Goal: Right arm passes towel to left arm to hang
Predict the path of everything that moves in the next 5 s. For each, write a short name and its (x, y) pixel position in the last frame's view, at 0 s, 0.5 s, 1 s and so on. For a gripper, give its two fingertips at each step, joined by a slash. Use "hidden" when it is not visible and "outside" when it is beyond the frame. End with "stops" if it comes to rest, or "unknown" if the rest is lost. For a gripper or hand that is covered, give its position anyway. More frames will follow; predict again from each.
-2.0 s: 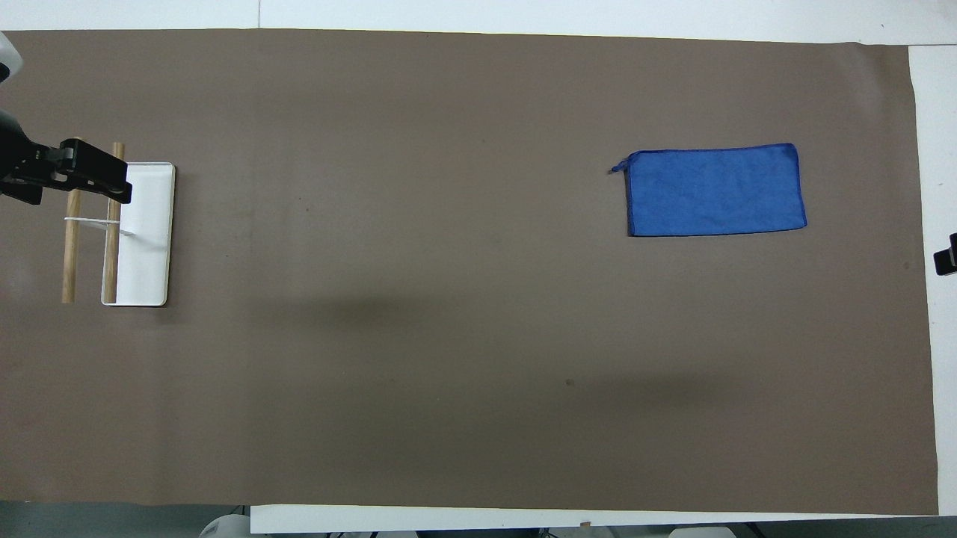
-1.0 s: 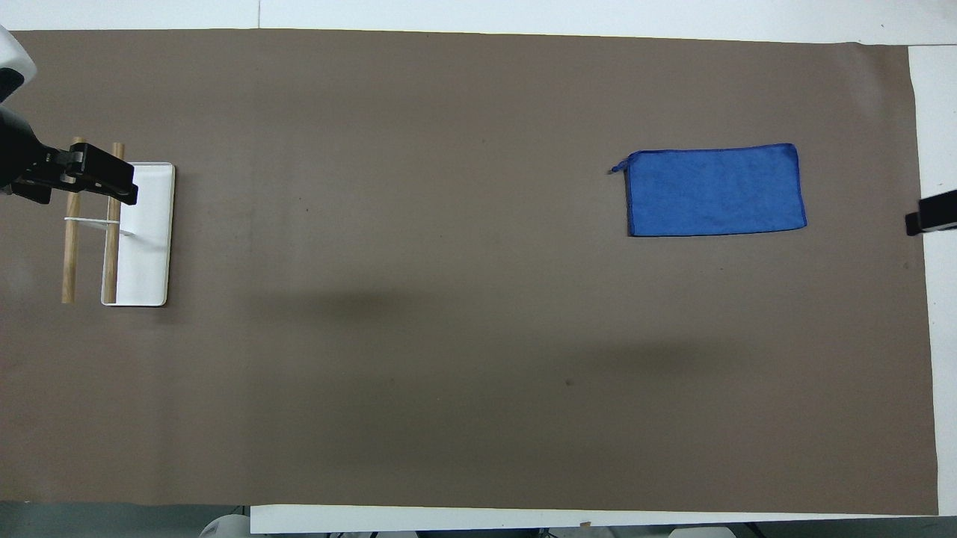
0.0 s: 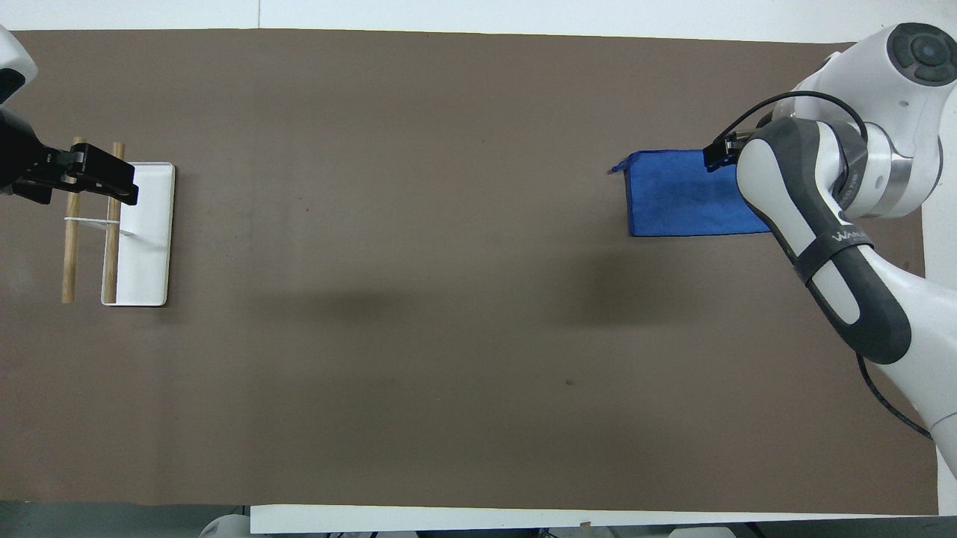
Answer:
blue towel: (715, 190) (715, 190) (715, 190) (715, 190) (715, 190) (708, 194) (680, 198) (603, 201) (520, 205) (465, 208) (433, 220)
robot's left gripper: (126, 194)/(44, 194) (126, 194)/(44, 194) (126, 194)/(44, 194) (126, 194)/(44, 194) (126, 194)/(45, 194) (126, 194)/(45, 194) (126, 194)/(47, 194) (140, 173)/(57, 180) (186, 148)/(116, 192) (261, 142)/(235, 216) (329, 139)/(316, 213)
robot's right gripper: (764, 163)/(710, 167) (742, 171)/(691, 176) (731, 179)/(682, 184) (731, 182)/(684, 187) (719, 183)/(695, 186) (709, 188)/(706, 188) (695, 182)/(692, 182) (622, 184)/(619, 182) (547, 183)/(544, 179) (496, 180)/(494, 175) (459, 203)/(457, 198)

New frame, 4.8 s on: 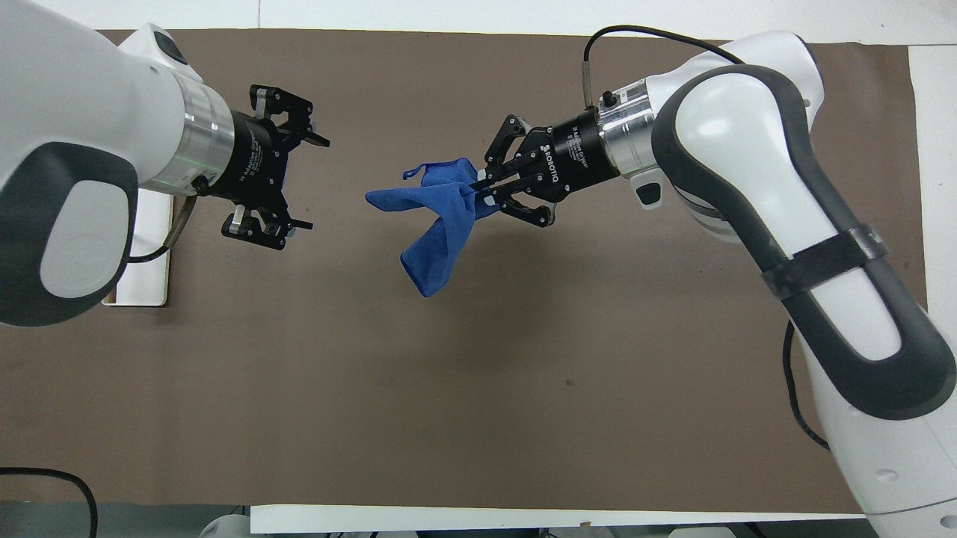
blue towel: (438, 218) (424, 222) (416, 225) (414, 226) (407, 222) (373, 206) (326, 207) (214, 218) (134, 211) (95, 200) (88, 201)
robot's left gripper: (315, 144)/(299, 219) (350, 148)/(338, 216) (381, 171)/(368, 230) (382, 196)/(379, 212) (374, 195)/(373, 197) (353, 184)/(352, 186) (274, 170)/(274, 171) (158, 182)/(157, 183) (61, 170)/(60, 170) outside outside
robot's right gripper: (467, 197)/(466, 193) (454, 204)/(452, 199) (440, 204)/(439, 199) (441, 204)/(440, 199) (437, 205)/(434, 195) (487, 230)/(456, 175) (666, 180)/(613, 154) (845, 174)/(767, 166) outside/(923, 217) outside/(934, 228) outside/(920, 239)

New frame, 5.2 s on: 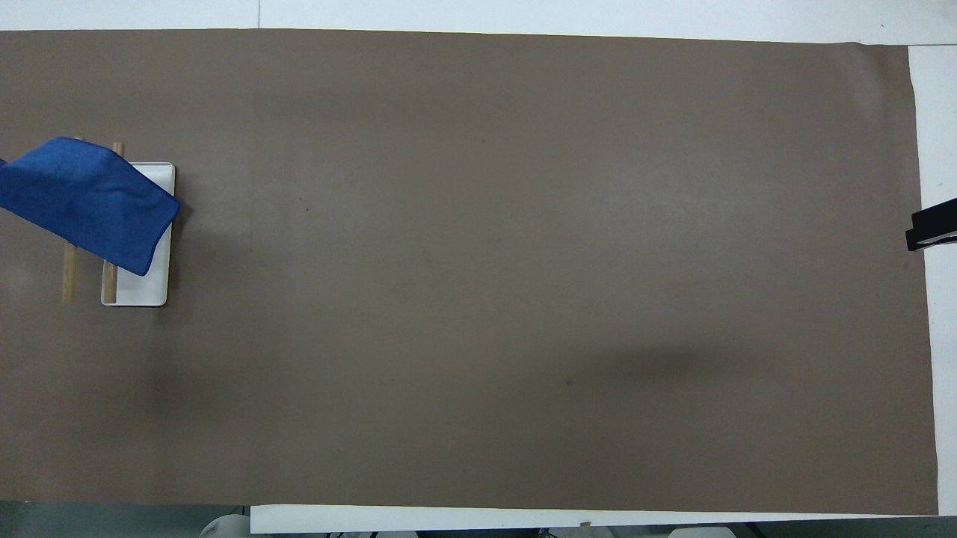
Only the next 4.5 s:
blue towel: (90, 202) (114, 202) stops
robot's left gripper: outside outside (12, 138)/outside (55, 159)/outside (100, 186)/(21, 187) (93, 202)/(11, 201) (87, 202)/(3, 203) (93, 197)/(9, 196) stops

